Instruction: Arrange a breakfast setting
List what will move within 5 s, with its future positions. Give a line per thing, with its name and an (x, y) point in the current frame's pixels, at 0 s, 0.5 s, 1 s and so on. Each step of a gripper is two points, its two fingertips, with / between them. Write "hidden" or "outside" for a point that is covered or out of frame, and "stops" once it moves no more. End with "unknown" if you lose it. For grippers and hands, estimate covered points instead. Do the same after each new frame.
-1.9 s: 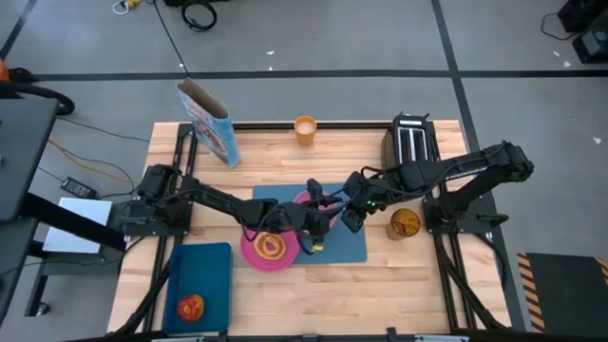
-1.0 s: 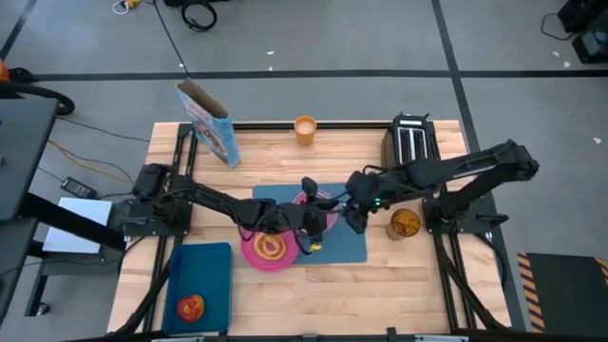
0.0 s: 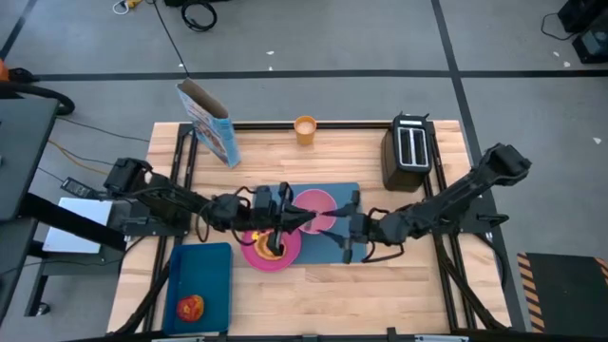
iridescent metal spoon: (312, 219) (311, 217) (310, 212) (317, 210) (325, 208) (333, 206) (341, 217) (349, 228) (351, 230) (344, 220) (342, 217)
robot's left gripper: (315, 213)/(315, 213) (313, 210)/(313, 210) (312, 205)/(312, 205) (311, 200)/(311, 210) (279, 190)/(284, 209) (275, 187)/(280, 201) (272, 197)/(276, 211) (270, 217)/(271, 231) (261, 236)/(260, 251) stops
robot's right gripper: (317, 230)/(320, 214) (306, 235)/(306, 224) (303, 226)/(303, 224) (304, 227)/(304, 226) (324, 227)/(324, 227) (334, 237)/(334, 237) (351, 284)/(351, 284) (350, 270)/(350, 270) (345, 258)/(346, 258) (341, 247)/(342, 248) (341, 242)/(342, 242)

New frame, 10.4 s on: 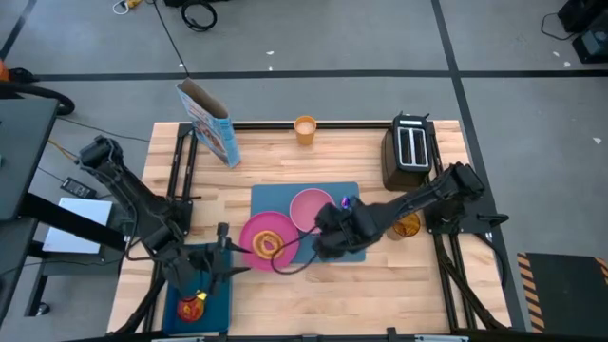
robot's left gripper: (253, 253)/(251, 268) (255, 228)/(256, 243) (255, 190)/(260, 203) (257, 173)/(265, 186) (255, 166)/(263, 177) (255, 161)/(263, 172) stops
robot's right gripper: (326, 227)/(332, 219) (312, 167)/(326, 147) (309, 135)/(317, 114) (315, 134)/(318, 115) (313, 138)/(315, 119) (305, 140)/(306, 121) (297, 140)/(298, 120) (297, 138)/(298, 121) (297, 139)/(298, 123) stops

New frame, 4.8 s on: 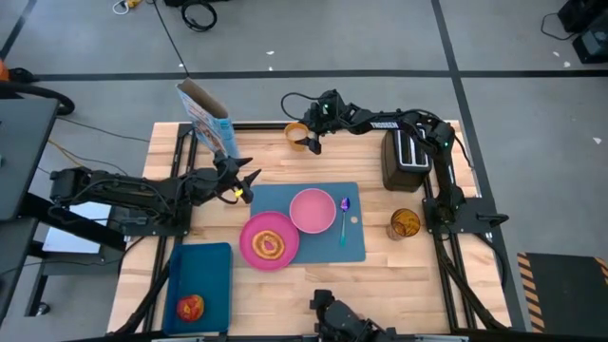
orange plastic cup: (296, 137) (296, 137) (303, 137) (321, 152) (330, 163) (333, 173) (336, 182) stops
robot's left gripper: (253, 159)/(262, 170) (253, 159)/(261, 170) (252, 158)/(261, 169) (249, 159)/(257, 170) (253, 162)/(260, 174) (256, 166)/(262, 179) stops
robot's right gripper: (295, 143)/(296, 127) (295, 143)/(297, 127) (301, 142)/(302, 126) (316, 159)/(316, 143) (336, 177)/(339, 159) (334, 187)/(338, 170) (333, 188)/(338, 171) (334, 192)/(339, 172) stops

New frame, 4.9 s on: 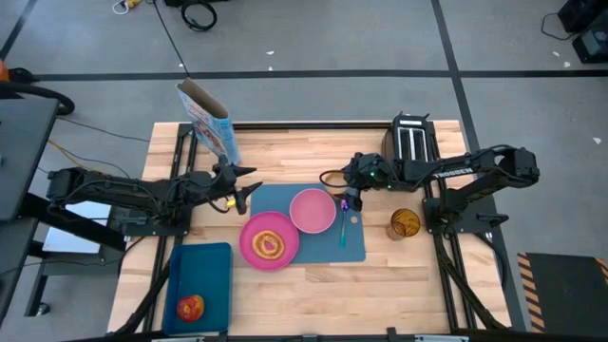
red apple: (191, 308) (191, 308) (191, 308) (191, 308) (191, 308) (191, 308) (191, 308) hidden hidden (186, 281) (220, 229)
robot's left gripper: (257, 170)/(263, 182) (257, 170)/(263, 182) (257, 170)/(263, 183) (259, 173)/(264, 187) (253, 202)/(254, 214) (220, 282)/(221, 292) (187, 307)/(194, 319) (183, 312)/(190, 323) (183, 310)/(185, 313) (176, 292)/(177, 293) (213, 226)/(213, 228)
robot's right gripper: (334, 195)/(338, 173) (334, 193)/(338, 171) (337, 193)/(340, 170) (337, 191)/(341, 168) (336, 185)/(340, 160) (333, 183)/(338, 157) (332, 186)/(337, 160) stops

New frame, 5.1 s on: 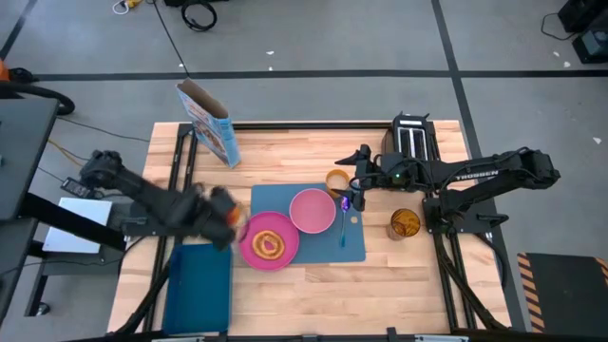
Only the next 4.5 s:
red apple: (229, 216) (256, 182) (265, 188) (269, 191) stops
robot's left gripper: (221, 213)/(222, 214) (250, 177)/(251, 179) (260, 183)/(261, 184) (263, 183)/(264, 184) (264, 184)/(265, 186) (265, 186)/(265, 187) (264, 184)/(267, 189) (264, 181)/(267, 188) (294, 196)/(292, 206) (294, 228)/(289, 237)
robot's right gripper: (330, 189)/(335, 163) (332, 200)/(334, 174) (333, 219)/(333, 192) (336, 230)/(334, 202) (338, 233)/(336, 206) (339, 233)/(337, 206) (339, 234)/(337, 206) (346, 228)/(345, 199) (384, 241)/(388, 215) (369, 251)/(370, 224)

